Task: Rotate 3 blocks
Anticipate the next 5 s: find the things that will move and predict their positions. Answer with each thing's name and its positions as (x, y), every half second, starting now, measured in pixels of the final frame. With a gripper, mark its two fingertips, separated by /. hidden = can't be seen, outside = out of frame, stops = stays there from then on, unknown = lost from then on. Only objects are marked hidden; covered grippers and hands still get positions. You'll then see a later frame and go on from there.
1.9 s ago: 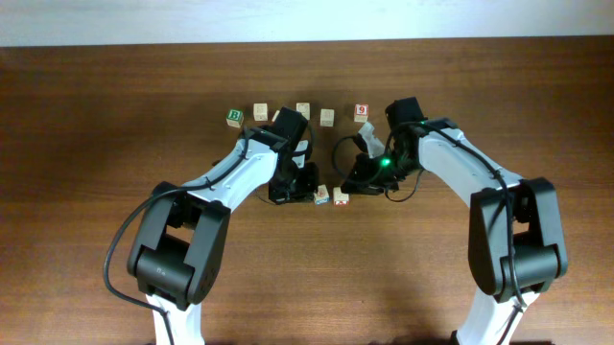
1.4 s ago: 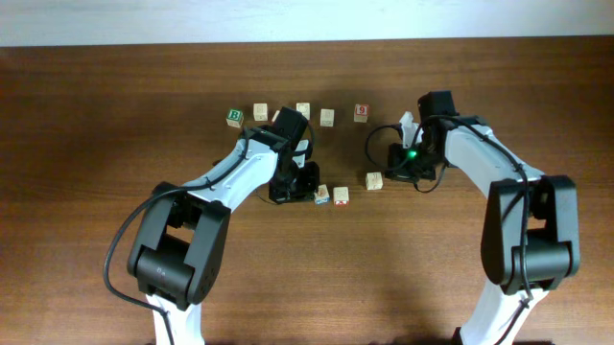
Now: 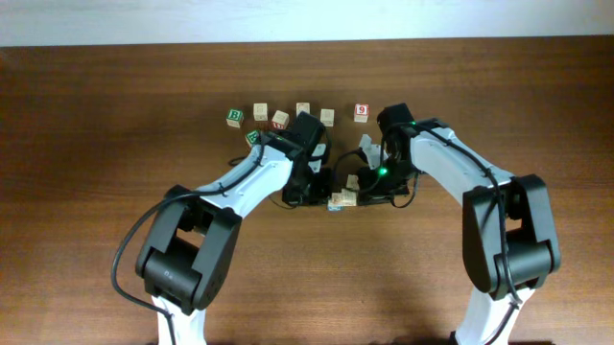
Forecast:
wooden block with red circular picture and blue side: (335, 201) (337, 202) (337, 203) (333, 207) (332, 208) (332, 208) (332, 208) (331, 208) (327, 210) (322, 211) (319, 212)
wooden block with red letter side: (349, 197) (350, 197) (350, 198) (347, 200) (345, 201) (345, 201) (345, 201) (344, 202) (340, 203) (335, 205) (332, 206)
wooden block with blue number side: (353, 183) (354, 182) (354, 182) (353, 183) (353, 183) (353, 183) (356, 189) (360, 198) (355, 200) (349, 202) (346, 203)
robot's left gripper: (328, 201)/(328, 201) (331, 208)/(331, 208) (327, 204)/(327, 204) (327, 196)/(327, 196) (299, 169)/(299, 169) (299, 169)/(299, 169) (299, 169)/(299, 169) (299, 169)/(299, 169) (299, 169)/(299, 169) (300, 170)/(300, 170) (281, 158)/(281, 158)
robot's right gripper: (358, 203)/(358, 203) (362, 198)/(363, 198) (358, 193)/(359, 193) (353, 196)/(353, 196) (348, 160)/(353, 159) (346, 161)/(355, 163) (351, 177)/(362, 178) (346, 183)/(357, 185) (371, 191)/(372, 191) (358, 200)/(359, 200) (333, 183)/(338, 183)

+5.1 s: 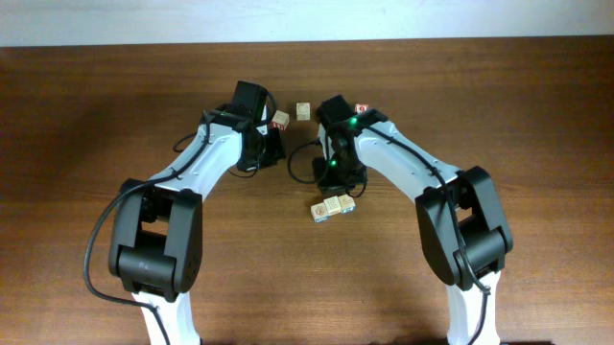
robot's left gripper: (278, 157)/(278, 157) (278, 157)/(278, 157) (277, 151)/(277, 151) (295, 201)/(295, 201) (301, 202)/(301, 202) (305, 212)/(305, 212) (304, 220)/(304, 220) (307, 208)/(307, 208) (306, 204)/(306, 204) stops
robot's right gripper: (324, 190)/(329, 189) (329, 196)/(334, 196) (370, 166)/(375, 166) (363, 195)/(365, 195) (349, 205)/(350, 205) (348, 206)/(350, 206) (348, 206)/(350, 205) (351, 207)/(353, 207) (356, 194)/(357, 194) (354, 201)/(354, 201) (355, 208)/(355, 208)

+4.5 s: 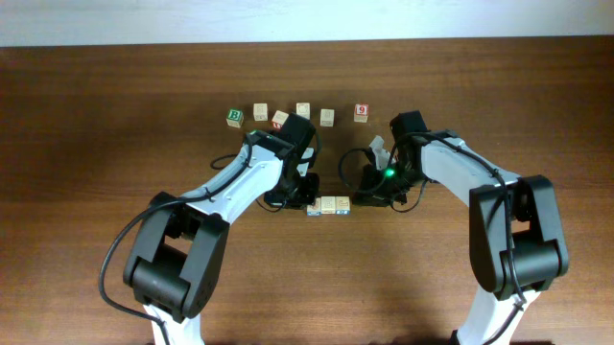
robot's left gripper: (306, 204)/(306, 204) (310, 203)/(310, 203) (311, 203)/(311, 203) (311, 203)/(311, 203) (311, 203)/(311, 203) (311, 203)/(311, 203) (306, 201)/(306, 201) (310, 202)/(310, 202) (311, 203)/(311, 203) (313, 203)/(313, 203) (319, 205)/(319, 205)
robot's right gripper: (354, 201)/(354, 201) (355, 208)/(355, 208) (356, 207)/(356, 208) (356, 207)/(356, 207) (354, 210)/(354, 210) (354, 210)/(354, 210) (354, 208)/(355, 208) (354, 208)/(355, 208) (354, 208)/(355, 208) (357, 201)/(358, 201) (375, 197)/(376, 197)

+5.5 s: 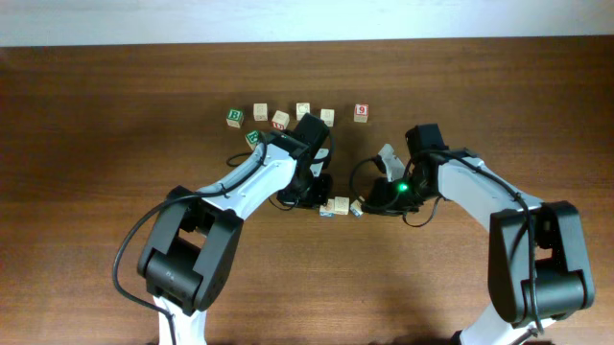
robot's right gripper: (364, 210)/(364, 210) (374, 199)/(375, 199) (366, 198)/(367, 198) (363, 192)/(363, 192) (354, 190)/(355, 190) (356, 196)/(358, 196) (346, 189)/(346, 189) (346, 195)/(346, 195) (347, 198)/(347, 198) (377, 190)/(377, 190) (374, 200)/(374, 200)

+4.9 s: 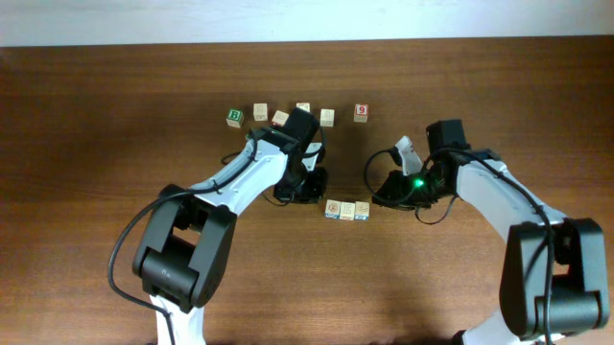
wooden block with red letter side: (347, 211) (347, 211) (347, 211) (347, 211) (347, 211) (347, 211) (343, 211) (335, 208) (326, 204) stops
wooden block with blue number side: (362, 211) (362, 211) (362, 211) (362, 211) (362, 211) (361, 211) (357, 212) (345, 206) (333, 200) hidden (329, 195)
robot's right gripper: (374, 200)/(374, 200) (378, 196)/(378, 196) (376, 204)/(376, 204) (374, 213)/(375, 213) (370, 213)/(371, 213) (370, 213)/(371, 213) (368, 215)/(368, 215) (360, 208)/(360, 208) (351, 199)/(351, 199) (330, 199)/(330, 199) (340, 188)/(342, 188)

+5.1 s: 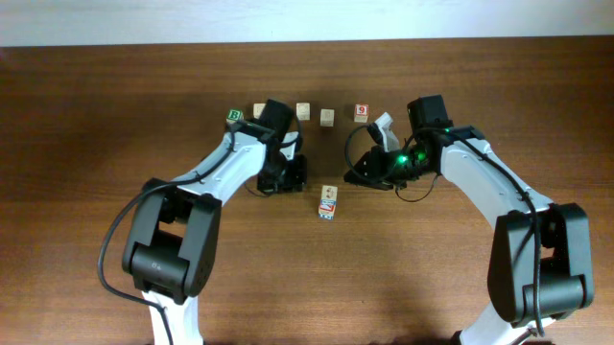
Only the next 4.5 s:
robot's left gripper: (306, 191)/(306, 191) (234, 106)/(256, 104) (211, 109)/(264, 104) (210, 109)/(264, 105) (210, 109)/(264, 105) (198, 114)/(252, 110) (149, 182)/(199, 172) (150, 218)/(203, 215) stops
robot's right gripper: (346, 181)/(349, 181) (427, 181)/(453, 180) (460, 247)/(519, 243) (444, 212)/(501, 200) (427, 216)/(477, 206) stops

